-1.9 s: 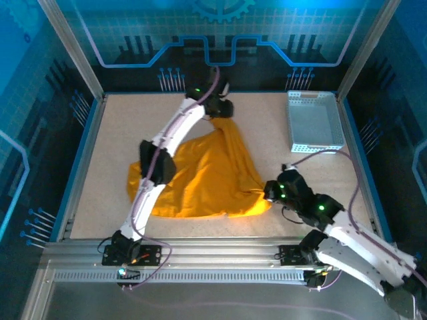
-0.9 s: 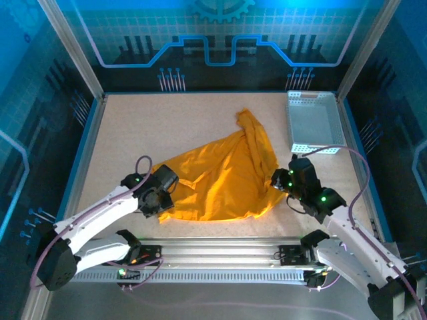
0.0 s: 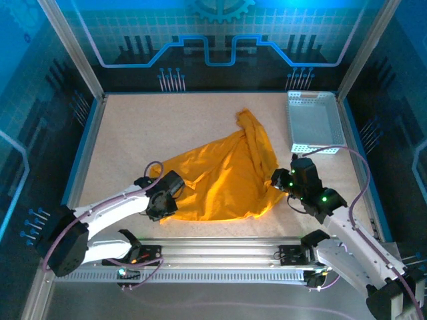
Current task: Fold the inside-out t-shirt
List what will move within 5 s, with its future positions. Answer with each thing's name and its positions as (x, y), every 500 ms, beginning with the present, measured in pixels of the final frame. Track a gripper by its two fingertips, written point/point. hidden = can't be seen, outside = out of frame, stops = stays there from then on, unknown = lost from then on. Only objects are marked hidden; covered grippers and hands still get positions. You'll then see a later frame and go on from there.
orange t-shirt: (220, 175) (221, 173) (219, 164) (206, 166) (206, 175) (211, 179) (216, 182) (212, 192) (215, 179) stops
robot's left gripper: (162, 215)/(167, 213) (155, 210)/(155, 210) (117, 178)/(117, 178) (113, 139)/(114, 139) (127, 156)/(127, 156) (88, 127)/(88, 127) (67, 128)/(67, 128) (150, 130)/(150, 130) (159, 119)/(163, 115) (137, 124)/(151, 111) (153, 180)/(169, 172)
robot's right gripper: (275, 174)/(275, 174) (282, 172)/(282, 172) (310, 156)/(310, 156) (305, 137)/(305, 137) (274, 153)/(274, 153) (317, 121)/(317, 121) (344, 128)/(344, 128) (280, 127)/(280, 127) (268, 108)/(269, 109) (265, 103)/(280, 108) (266, 165)/(281, 167)

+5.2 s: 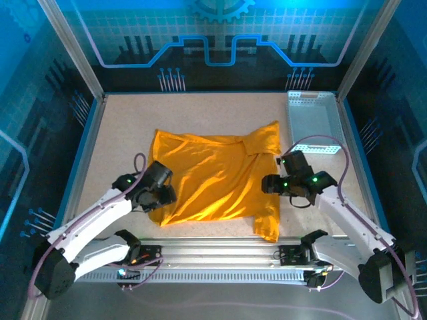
orange t-shirt: (215, 179) (215, 179) (215, 179) (215, 179) (216, 177) (218, 175) (222, 174) stops
robot's left gripper: (155, 204)/(170, 198) (153, 224)/(167, 222) (157, 221)/(161, 221) (155, 213)/(158, 212) (153, 211)/(155, 210) (156, 211)/(161, 210) (173, 216)/(184, 217) (167, 220)/(177, 221) (160, 218)/(164, 217) (174, 224)/(182, 223) (173, 227)/(181, 227)
robot's right gripper: (265, 185)/(280, 187) (267, 207)/(282, 209) (271, 206)/(274, 206) (289, 195)/(289, 195) (270, 201)/(280, 204) (283, 196)/(283, 196) (288, 189)/(288, 189) (290, 188)/(290, 188) (300, 186)/(300, 186) stops

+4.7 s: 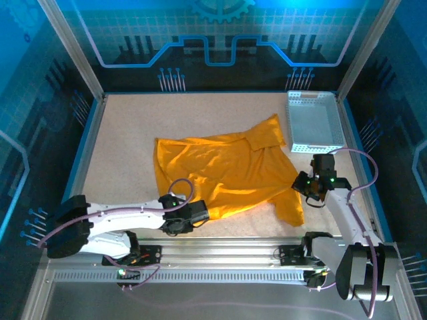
orange t-shirt: (225, 174) (225, 174) (228, 168) (225, 166) (221, 165) (217, 164) (212, 162) (207, 161) stops
robot's left gripper: (175, 226)/(182, 225) (174, 228)/(177, 228) (163, 209)/(163, 209) (141, 175)/(142, 175) (141, 179)/(141, 178) (137, 177)/(137, 177) (131, 174)/(131, 174) (127, 165)/(127, 165) stops
robot's right gripper: (298, 185)/(298, 185) (298, 185)/(298, 185) (299, 178)/(299, 178) (264, 168)/(268, 168) (268, 184)/(283, 187) (272, 194)/(286, 196) (259, 187)/(259, 187) (222, 199)/(231, 195) (239, 197)/(247, 195) (230, 205)/(238, 201) (229, 198)/(235, 194)

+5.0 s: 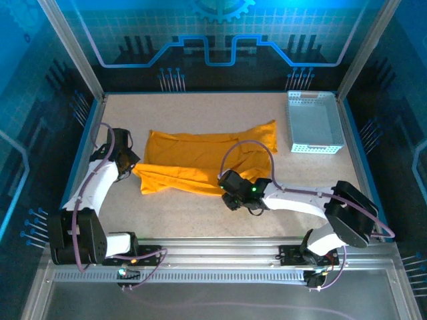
orange t-shirt: (207, 161) (206, 161) (202, 147) (204, 136) (185, 172) (194, 156) (202, 140) (204, 147) (204, 165) stops
robot's left gripper: (127, 165)/(127, 165) (127, 165)/(127, 165) (102, 132)/(102, 131) (70, 98)/(71, 98) (105, 93)/(105, 93) (98, 75)/(99, 75) (121, 130)/(121, 129) (109, 168)/(109, 168) (103, 175)/(106, 167) (157, 152)/(173, 145) (224, 206)/(240, 213)
robot's right gripper: (229, 198)/(235, 194) (234, 191)/(234, 191) (287, 135)/(287, 135) (336, 88)/(336, 88) (289, 81)/(289, 81) (314, 35)/(314, 35) (268, 105)/(268, 105) (270, 159)/(270, 159) (258, 211)/(262, 210) (265, 185)/(281, 186) (283, 168)/(298, 175)

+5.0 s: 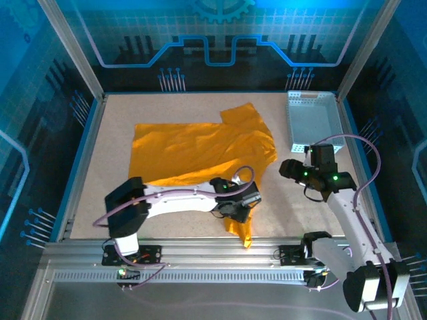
orange t-shirt: (204, 167) (200, 165) (189, 164) stops
robot's left gripper: (224, 206)/(241, 214) (217, 205)/(223, 207) (167, 204)/(175, 204) (163, 203)/(172, 203) (186, 205)/(201, 210) (193, 204)/(200, 207) (197, 197)/(197, 197) (182, 192)/(188, 193) (186, 179)/(197, 182) (187, 194)/(196, 196) (189, 195)/(196, 197)
robot's right gripper: (283, 168)/(298, 175) (275, 171)/(289, 176) (255, 163)/(267, 164) (258, 165)/(266, 166) (257, 166)/(263, 167) (259, 164)/(260, 164) (271, 156)/(271, 156) (265, 142)/(265, 142) (259, 144)/(259, 144) stops

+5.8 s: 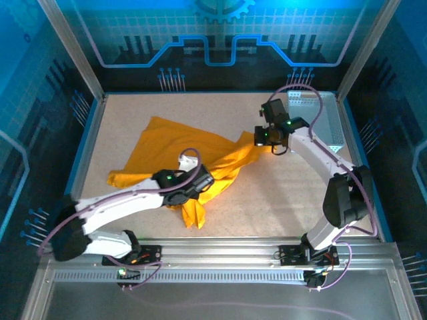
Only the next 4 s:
orange t-shirt: (188, 162) (189, 138) (187, 121) (178, 140) (162, 126) (146, 117) (161, 119) (223, 125) (223, 137)
robot's left gripper: (186, 183)/(187, 183) (169, 165)/(169, 165) (108, 118)/(108, 119) (127, 109)/(128, 109) (114, 109)/(114, 109) (47, 79)/(48, 79) (112, 101)/(112, 101) (168, 128)/(168, 128) (171, 131)/(171, 131)
robot's right gripper: (261, 138)/(261, 138) (263, 98)/(263, 98) (239, 37)/(239, 37) (218, 69)/(218, 69) (224, 72)/(224, 72) (193, 44)/(193, 44) (201, 48)/(201, 48) (295, 72)/(296, 72) (246, 89)/(246, 89)

